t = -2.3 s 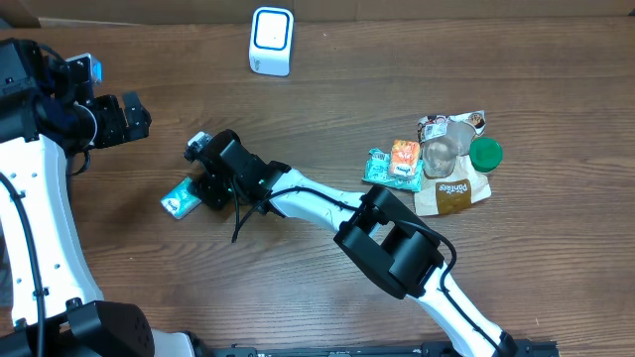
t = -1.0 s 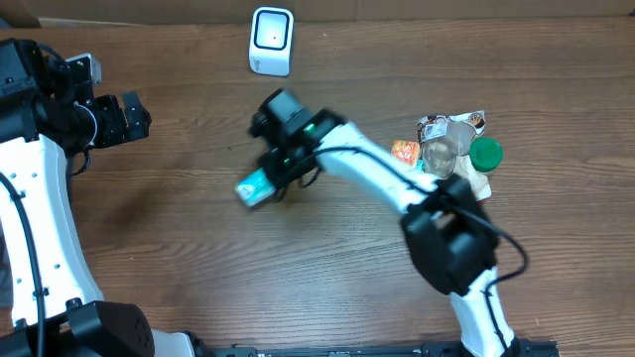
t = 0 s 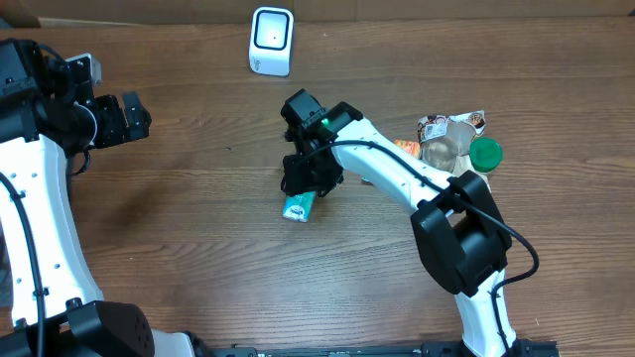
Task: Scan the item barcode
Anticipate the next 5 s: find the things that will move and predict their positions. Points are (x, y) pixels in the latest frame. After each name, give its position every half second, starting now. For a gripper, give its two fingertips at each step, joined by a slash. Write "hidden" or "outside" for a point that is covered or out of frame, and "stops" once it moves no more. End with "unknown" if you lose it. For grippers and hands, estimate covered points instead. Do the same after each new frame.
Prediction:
small teal tissue pack: (300, 202) hidden hidden (298, 184) (299, 184) (297, 184) (288, 179) (289, 151) (297, 133) (304, 131) (319, 62)
robot's right gripper: (289, 194)/(306, 192) (289, 234)/(302, 232) (310, 208)/(317, 207) (310, 196)/(331, 193) (307, 192)/(320, 192) (308, 190)/(308, 190) (303, 196)/(303, 196) (292, 157)/(292, 157) (320, 134)/(320, 134) (314, 146)/(314, 146) (334, 104)/(334, 104)

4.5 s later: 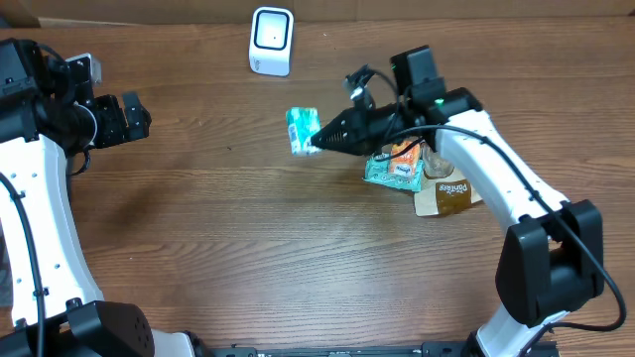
small teal tissue pack: (304, 131) (319, 62) hidden hidden (272, 31) (272, 30) (279, 42) (318, 101) (353, 120) (388, 140) (390, 139)
robot's right gripper: (314, 146)/(314, 146) (334, 104)/(334, 104) outside (285, 23)/(285, 23) (284, 32)/(284, 32) (283, 32)/(283, 32) (290, 34)/(291, 34) (340, 118)/(340, 118) (394, 156)/(394, 156) (381, 156)/(412, 160) (389, 149)/(437, 155)

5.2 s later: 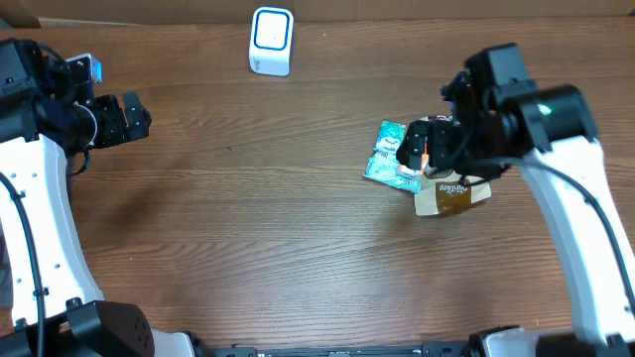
robot's right gripper: (401, 158)/(452, 164) (405, 158)/(457, 163) (408, 158)/(460, 163) (445, 179)/(504, 177) (499, 159)/(570, 162) (485, 144)/(549, 147) (487, 164)/(544, 168) (470, 186)/(522, 187) (458, 196)/(507, 199) stops

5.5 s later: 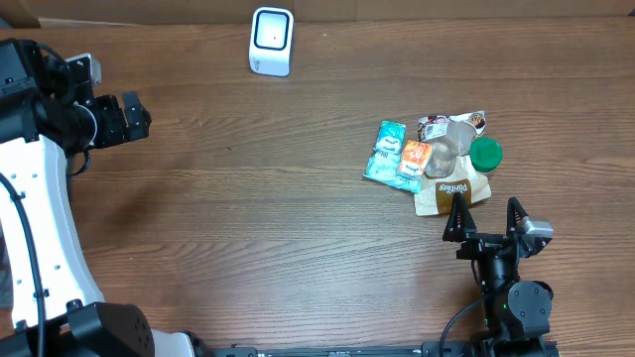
robot's left gripper: (97, 132)/(149, 117) (102, 100)/(166, 97) (113, 128)/(180, 132) (132, 190)/(195, 189) (144, 208)/(202, 205) (149, 212)/(205, 209) stops

